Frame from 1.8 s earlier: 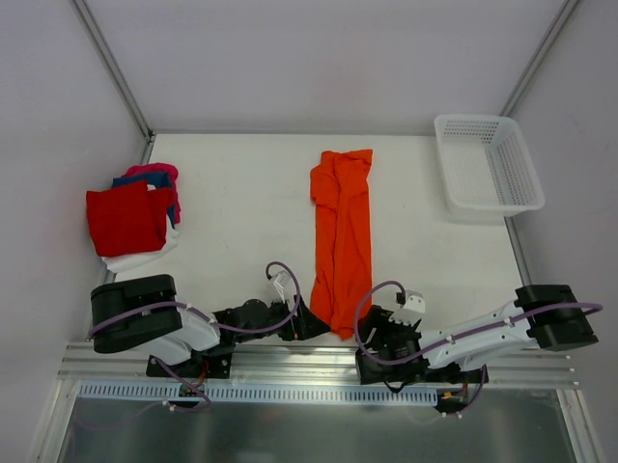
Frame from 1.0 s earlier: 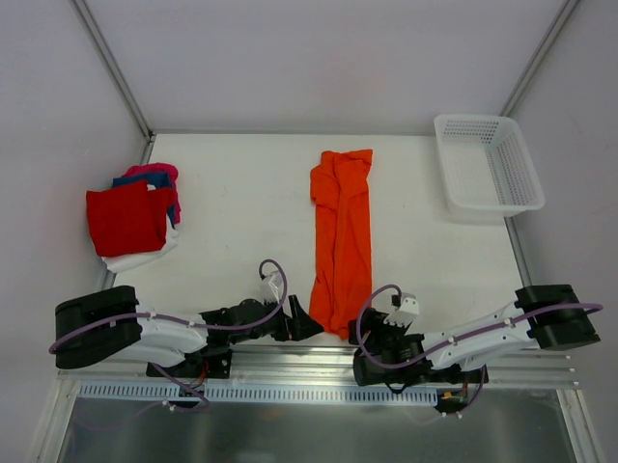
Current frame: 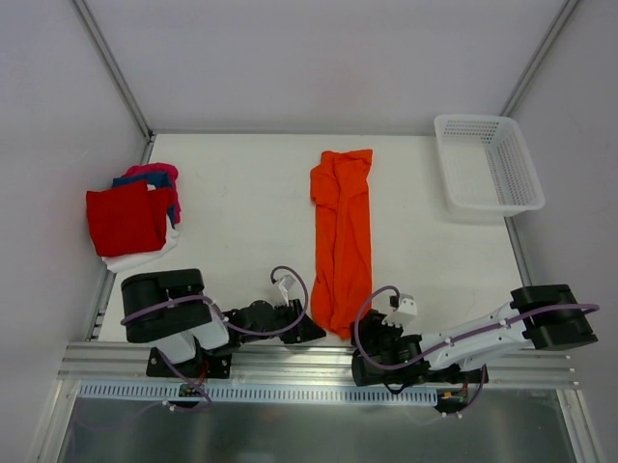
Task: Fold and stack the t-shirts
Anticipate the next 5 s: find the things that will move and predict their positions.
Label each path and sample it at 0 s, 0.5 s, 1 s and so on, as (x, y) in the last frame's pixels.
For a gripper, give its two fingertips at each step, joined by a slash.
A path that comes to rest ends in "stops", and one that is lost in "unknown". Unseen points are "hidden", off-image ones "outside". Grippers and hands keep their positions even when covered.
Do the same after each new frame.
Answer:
orange t-shirt: (342, 241) (342, 241) (342, 241) (342, 241) (342, 241) (342, 241) (342, 241) (340, 240) (343, 226) (341, 220) (340, 211)
robot's left gripper: (320, 332)/(326, 332) (314, 329)/(318, 329) (304, 323)/(326, 325) (313, 320)/(335, 322) (316, 323)/(329, 323) (318, 326)/(321, 326) (322, 328)/(323, 328) (307, 315)/(308, 315) (318, 285)/(319, 285) (322, 248)/(323, 249) (315, 223)/(316, 223)
robot's right gripper: (353, 324)/(368, 327) (356, 325)/(366, 327) (356, 325)/(366, 327) (356, 325)/(366, 327) (356, 325)/(365, 327) (356, 326)/(365, 327) (361, 328)/(361, 328) (360, 319)/(360, 319) (372, 298)/(372, 298) (374, 263)/(374, 263) (361, 228)/(361, 228)

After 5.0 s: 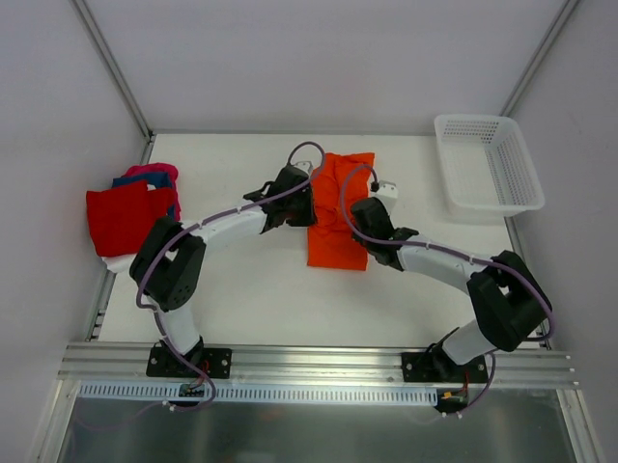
orange t-shirt: (340, 211) (341, 206) (341, 205) (341, 205) (341, 205) (341, 205) (338, 227) (336, 253) (335, 258) stops
robot's left gripper: (314, 220)/(316, 220) (326, 194)/(328, 194) (302, 195)/(331, 196) (309, 179)/(341, 184) (331, 221)/(332, 222) (327, 233)/(328, 233) (319, 262)/(320, 262) (309, 295)/(310, 295) (316, 284)/(317, 284) (309, 279)/(310, 280) (305, 273)/(306, 273)
robot's right gripper: (361, 225)/(361, 225) (366, 207)/(366, 207) (359, 202)/(371, 205) (367, 158)/(396, 163) (361, 220)/(361, 220) (343, 229)/(343, 229) (336, 260)/(336, 260) (335, 298)/(335, 298) (335, 271)/(335, 271) (335, 265)/(335, 265) (328, 257)/(328, 257)

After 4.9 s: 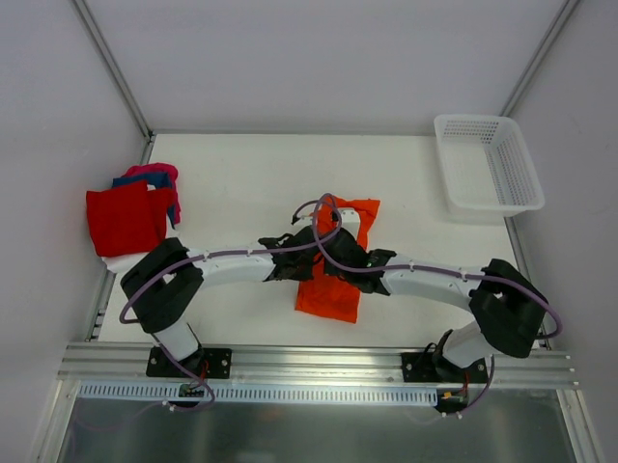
robot's left gripper: (305, 273)/(306, 273) (304, 271)/(305, 272) (315, 254)/(316, 254) (297, 251)/(311, 254) (277, 245)/(309, 252) (269, 292)/(298, 298) (275, 295)/(300, 301) (277, 303)/(301, 309) (282, 301)/(305, 307) (287, 304)/(309, 309) (290, 303)/(313, 308)
robot's right gripper: (329, 258)/(329, 258) (322, 250)/(322, 250) (323, 250)/(323, 250) (321, 246)/(321, 246) (352, 235)/(377, 231) (360, 306)/(382, 306) (359, 302)/(378, 305) (348, 307)/(367, 311) (338, 307)/(358, 310) stops

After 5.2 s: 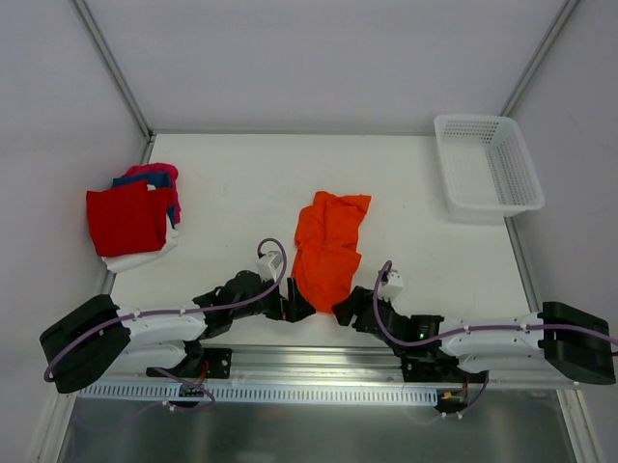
robot's left gripper: (293, 303)/(315, 309) (294, 303)/(316, 309) (290, 305)/(310, 309) (298, 295)/(318, 299) (299, 298)/(313, 301) (295, 300)/(307, 302) (300, 301)/(303, 301) (296, 298)/(311, 300) (288, 298)/(308, 299) (290, 296)/(307, 297) (296, 298)/(297, 298)
robot's right gripper: (334, 307)/(354, 310) (329, 307)/(349, 310) (327, 309)/(348, 312) (329, 305)/(350, 309) (337, 302)/(357, 307) (336, 299)/(356, 305) (343, 304)/(352, 307) (336, 300)/(349, 304) (330, 299)/(342, 303) (330, 300)/(341, 303) (335, 304)/(337, 305)

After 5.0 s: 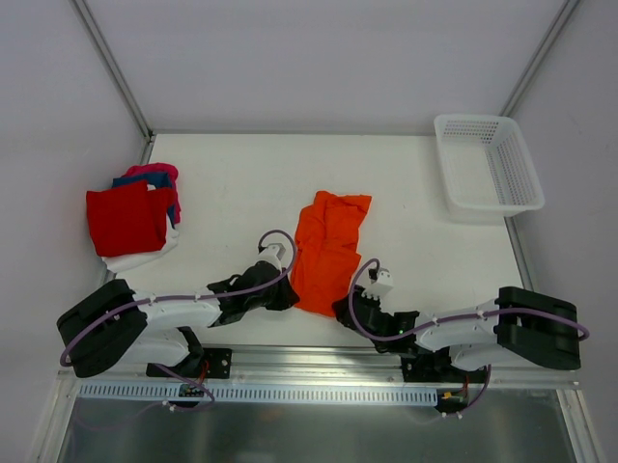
orange t-shirt: (327, 254) (326, 258) (326, 268) (339, 246) (343, 228) (341, 216) (341, 199) (342, 195) (343, 194) (343, 195) (341, 207)
robot's left gripper: (295, 298)/(297, 298) (296, 304)/(297, 304) (291, 311)/(292, 312) (305, 278)/(306, 278) (310, 243)/(312, 243) (322, 205)/(324, 205) (308, 174)/(332, 173) (305, 156)/(334, 155) (331, 161)/(332, 161) (338, 167)/(338, 167) (335, 193)/(335, 193)
robot's right gripper: (334, 304)/(338, 305) (336, 310)/(336, 310) (335, 318)/(335, 318) (355, 287)/(355, 287) (360, 253)/(360, 253) (368, 215)/(368, 215) (365, 186)/(366, 187) (368, 163)/(395, 169) (376, 151)/(376, 151) (349, 170)/(349, 170) (351, 201)/(351, 201)

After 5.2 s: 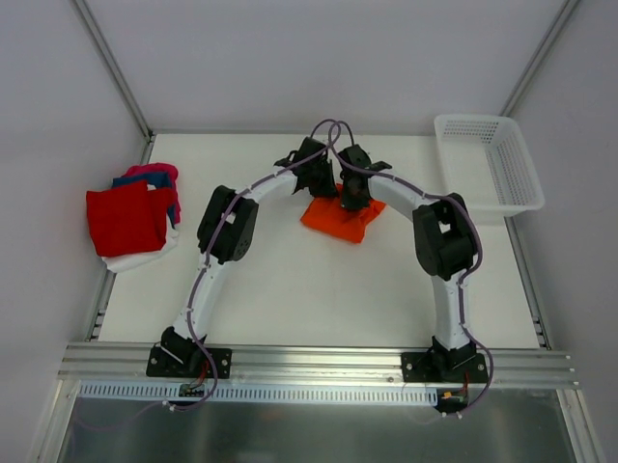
orange t-shirt: (341, 212) (341, 235) (342, 257) (342, 258) (343, 257) (341, 257) (336, 258) stops
robot's left gripper: (338, 198)/(339, 198) (322, 238)/(323, 238) (311, 239)/(312, 239) (307, 246)/(308, 246) (310, 262)/(311, 262) (314, 265)/(315, 265) (310, 258)/(311, 258) (298, 251)/(299, 251) (287, 250)/(288, 250) (287, 263)/(288, 263) (286, 271)/(287, 271)
robot's right gripper: (350, 210)/(350, 210) (348, 238)/(348, 238) (348, 241)/(348, 241) (352, 240)/(352, 240) (365, 252)/(365, 252) (360, 256)/(360, 256) (352, 261)/(352, 261) (350, 276)/(350, 276) (363, 275)/(363, 275) (368, 285)/(379, 286) (368, 286)/(380, 288)

